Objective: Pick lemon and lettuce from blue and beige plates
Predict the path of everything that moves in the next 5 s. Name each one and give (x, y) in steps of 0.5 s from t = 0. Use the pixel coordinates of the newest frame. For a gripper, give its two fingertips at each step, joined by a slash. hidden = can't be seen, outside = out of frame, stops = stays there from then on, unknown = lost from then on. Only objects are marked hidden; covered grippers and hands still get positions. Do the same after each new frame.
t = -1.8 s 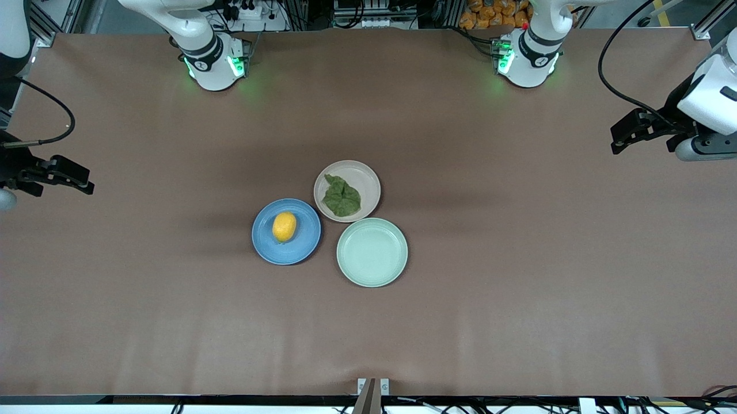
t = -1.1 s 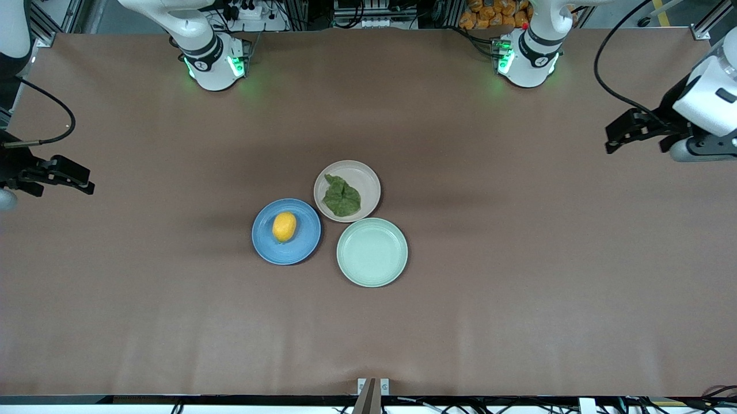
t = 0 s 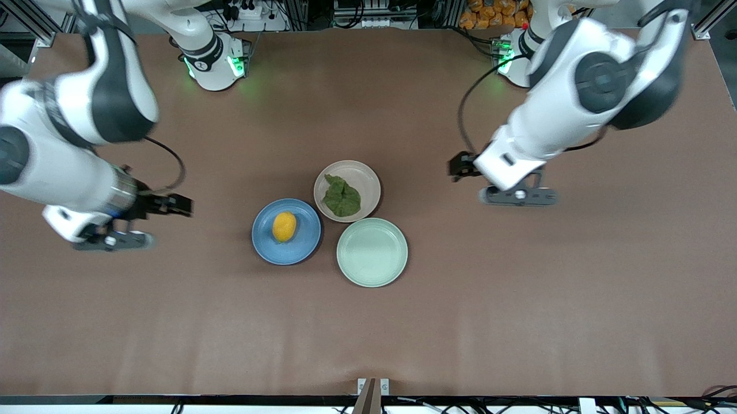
yellow lemon: (284, 227) (284, 227) (284, 226) (284, 226) (281, 226) (272, 228) (263, 230) (220, 230) (185, 228) (167, 225) (174, 226)
green lettuce leaf: (341, 197) (341, 197) (341, 197) (341, 197) (341, 197) (341, 197) (341, 198) (342, 198) (348, 200) (372, 191) (432, 202)
robot's left gripper: (455, 179)/(495, 180) (391, 189)/(425, 181) (355, 191)/(383, 175) (341, 194)/(361, 173) (335, 194)/(352, 172) (334, 194)/(347, 176) (332, 195)/(344, 178) (335, 190)/(339, 185) (339, 191)/(340, 190) (359, 180)/(360, 179) (419, 185)/(420, 184)
robot's right gripper: (149, 215)/(189, 213) (218, 235)/(252, 237) (255, 229)/(286, 235) (262, 227)/(291, 234) (267, 225)/(296, 232) (274, 225)/(293, 230) (267, 228)/(286, 232) (207, 234)/(228, 236) (177, 228)/(196, 232) (158, 225)/(176, 231) (163, 225)/(181, 230)

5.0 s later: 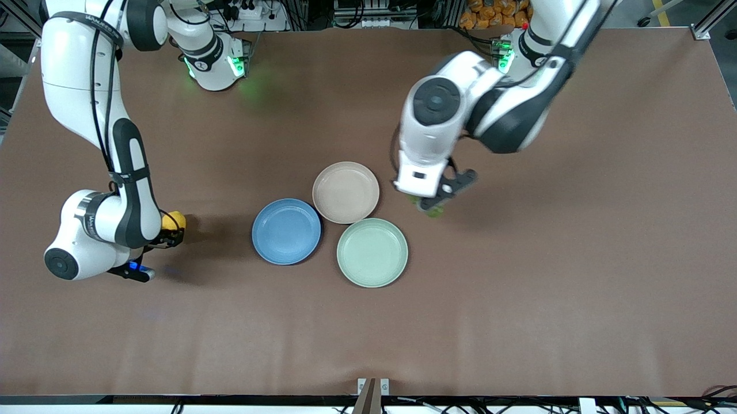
green lettuce leaf: (428, 201) (496, 220) (547, 228) (544, 235) (542, 242) (535, 249) (531, 253) (530, 255) stops
robot's left gripper: (414, 184)/(416, 183) (491, 199)/(492, 199) (551, 211)/(553, 211) (561, 225)/(562, 225) (548, 227)/(549, 227) (536, 236)/(555, 237) (554, 235)/(591, 236) (581, 210)/(624, 211) (604, 183)/(650, 183) (610, 171)/(657, 172) (618, 157)/(665, 158)
robot's right gripper: (163, 225)/(181, 230) (147, 232)/(177, 239) (117, 219)/(151, 225) (79, 176)/(120, 177) (74, 170)/(118, 170) (70, 170)/(114, 171) (78, 170)/(123, 170) (73, 171)/(119, 172) (60, 171)/(107, 172) stops

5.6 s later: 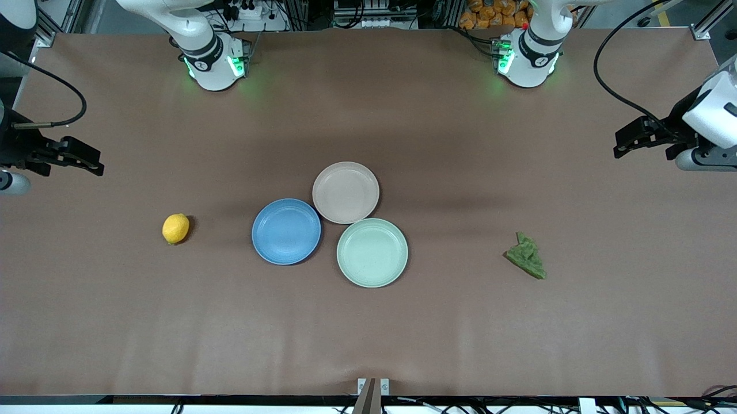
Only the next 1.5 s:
robot's left gripper: (617, 155)/(665, 156) (629, 154)/(680, 154) stops

